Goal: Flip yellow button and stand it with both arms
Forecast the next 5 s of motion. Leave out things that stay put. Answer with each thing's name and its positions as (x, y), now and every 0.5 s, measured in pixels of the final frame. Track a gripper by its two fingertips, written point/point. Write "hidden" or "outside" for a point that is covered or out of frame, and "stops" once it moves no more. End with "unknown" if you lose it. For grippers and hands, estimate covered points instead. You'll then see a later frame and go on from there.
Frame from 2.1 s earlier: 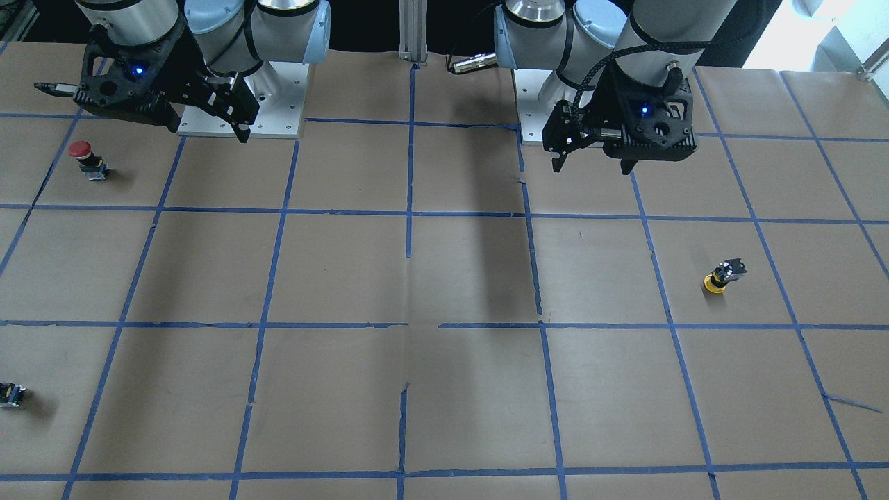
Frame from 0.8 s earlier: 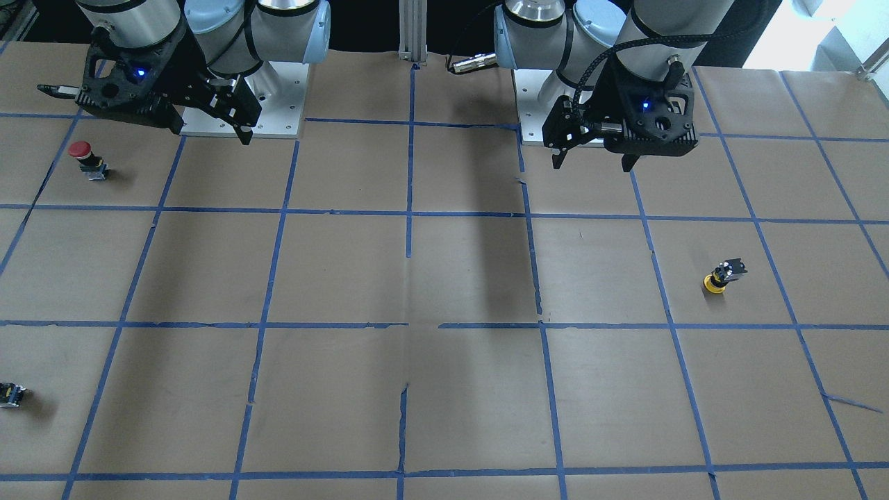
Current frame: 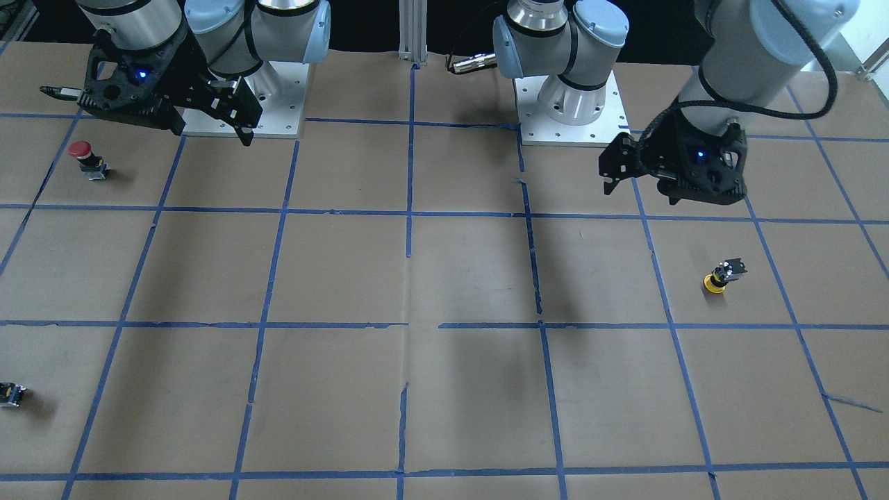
robot's left gripper: (667, 200)/(608, 191) (729, 247)/(675, 229) (764, 268)/(713, 241) (774, 268)/(728, 234) (775, 269)/(730, 233) (775, 272)/(731, 236) (762, 272)/(722, 235) (751, 274)/(716, 237) (748, 287)/(717, 249) (742, 289)/(714, 250) (739, 291)/(714, 255)
robot's right gripper: (246, 140)/(184, 130) (246, 140)/(184, 130) (247, 139)/(184, 129) (247, 139)/(184, 129) (247, 139)/(184, 129) (243, 141)/(180, 131) (242, 142)/(180, 131) (244, 146)/(182, 136) (246, 163)/(186, 152) (244, 176)/(184, 164) (243, 184)/(182, 171)

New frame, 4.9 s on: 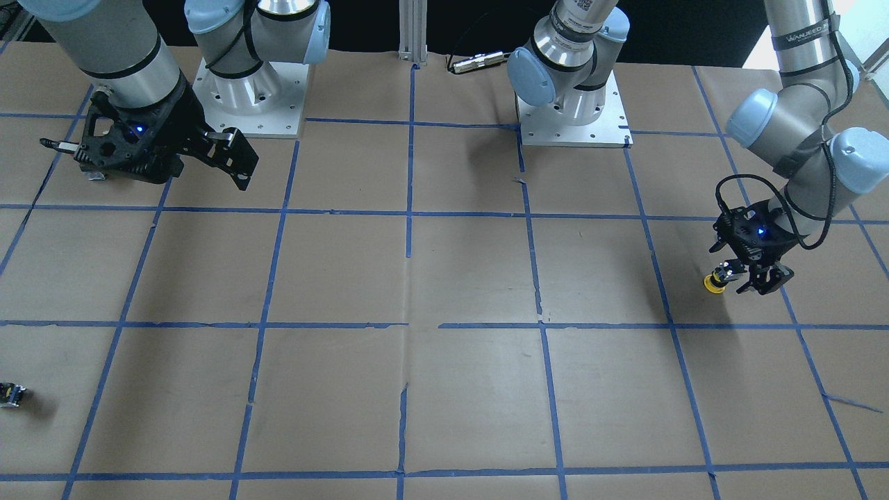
yellow push button: (724, 276) (724, 276) (710, 269) (658, 247) (607, 225) (455, 151) (381, 106) (358, 87) stops
robot's left gripper: (740, 291)/(714, 253) (731, 285)/(719, 267) (727, 283)/(716, 269) (675, 260)/(663, 245) (567, 211)/(556, 193) (443, 154)/(435, 132) (376, 105)/(370, 80) (367, 101)/(362, 74) stops
robot's right gripper: (243, 183)/(183, 171) (242, 185)/(182, 171) (236, 194)/(176, 179) (231, 214)/(179, 191) (231, 226)/(203, 196) (253, 223)/(250, 186) (290, 200)/(293, 160) (315, 178)/(317, 137) (317, 140)/(322, 103) (319, 121)/(324, 84) (326, 117)/(329, 81)

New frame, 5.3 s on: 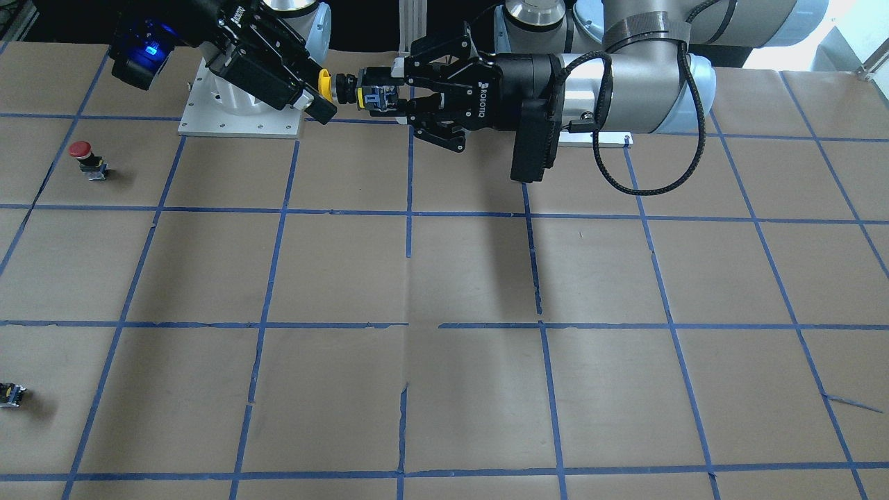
yellow push button: (358, 90) (337, 100) (316, 110) (279, 126) (177, 154) (74, 182) (54, 216) (35, 251) (22, 277) (35, 272) (40, 273)
robot's left gripper: (366, 104)/(363, 78) (367, 106)/(363, 77) (381, 124)/(370, 57) (442, 183)/(407, 133) (551, 253)/(497, 230) (638, 240)/(570, 228) (643, 212)/(575, 202) stops
robot's right gripper: (328, 116)/(331, 86) (331, 112)/(332, 95) (303, 127)/(304, 112) (227, 153)/(219, 142) (136, 167)/(118, 161) (69, 193)/(45, 192) (20, 240)/outside (1, 277)/outside (23, 283)/outside (34, 276)/(6, 277) (44, 272)/(18, 274)

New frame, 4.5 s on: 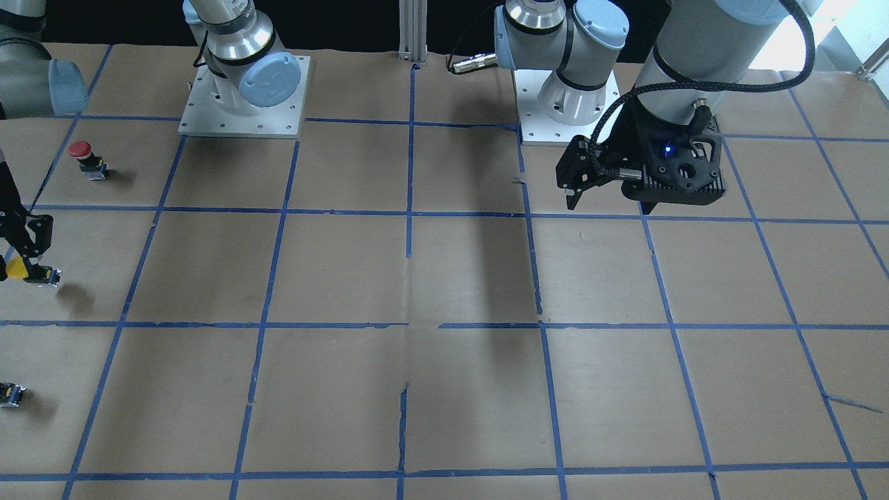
robot's right gripper: (33, 277)/(6, 278) (44, 273)/(17, 274) (46, 271)/(20, 272) (53, 265)/(10, 266) (50, 253)/outside (24, 234)/outside (77, 211)/(20, 195) (231, 180)/(169, 163) (282, 156)/(220, 141) (250, 151)/(188, 134) (237, 149)/(174, 131)

